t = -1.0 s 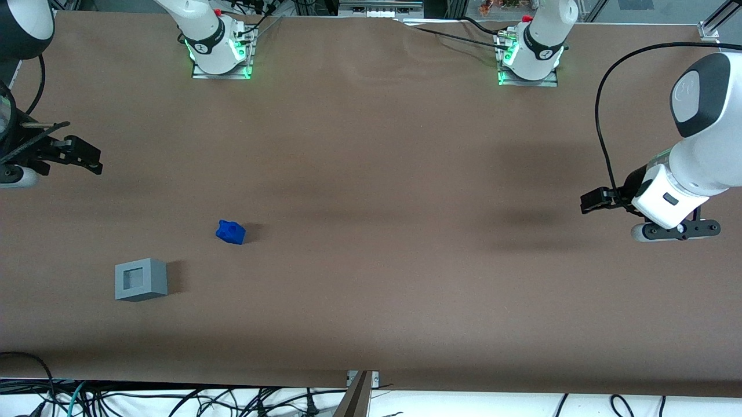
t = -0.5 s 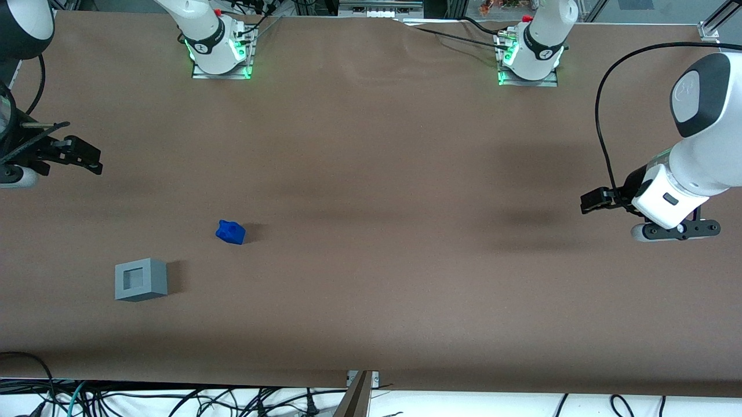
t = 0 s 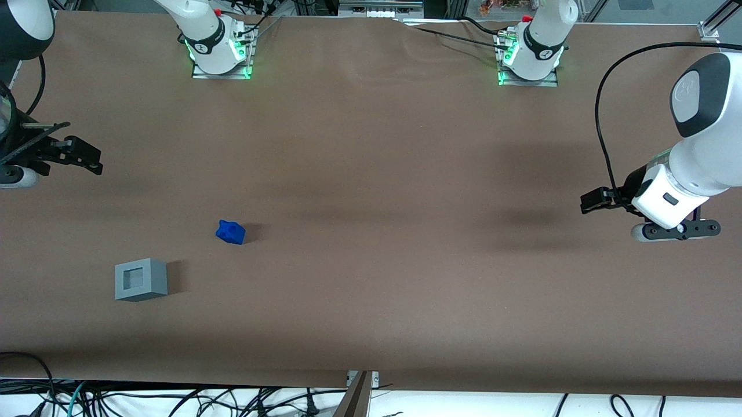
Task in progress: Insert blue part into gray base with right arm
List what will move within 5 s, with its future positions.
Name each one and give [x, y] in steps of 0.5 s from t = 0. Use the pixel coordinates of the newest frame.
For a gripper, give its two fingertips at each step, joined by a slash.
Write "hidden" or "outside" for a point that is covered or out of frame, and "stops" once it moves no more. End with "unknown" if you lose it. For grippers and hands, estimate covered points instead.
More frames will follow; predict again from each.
blue part: [231, 232] [231, 232] [231, 232] [231, 232] [231, 232] [231, 232] [231, 232] [231, 233] [225, 235] [207, 241] [190, 247]
gripper: [50, 172]/[98, 171] [50, 172]/[98, 171] [50, 172]/[98, 171] [58, 175]/[104, 174] [91, 196]/[133, 194] [162, 226]/[197, 231] [191, 233]/[223, 241] [205, 230]/[235, 238] [210, 224]/[239, 232] [217, 226]/[236, 231] [205, 239]/[222, 241]

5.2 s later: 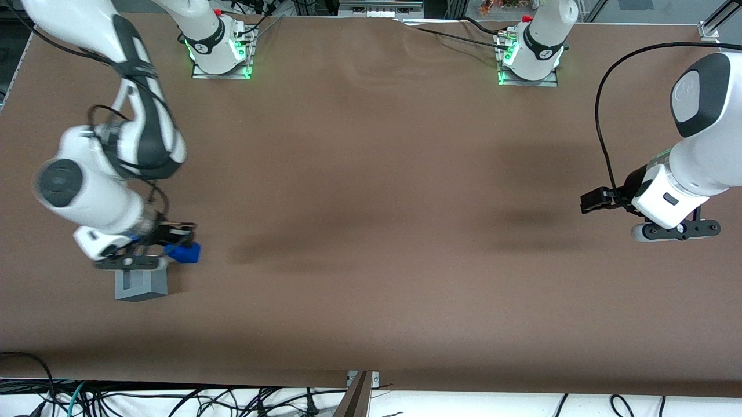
blue part: [182, 250] [152, 259] [122, 267] [123, 271] stops
gripper: [166, 245]/[186, 245] [101, 254]/[122, 250] [107, 265]/[126, 260] [105, 269]/[124, 265] [114, 272]/[133, 267] [113, 272]/[138, 266] [83, 276]/[121, 266] [55, 236]/[98, 225] [39, 220]/[88, 208] [26, 196]/[79, 185] [40, 182]/[90, 173]

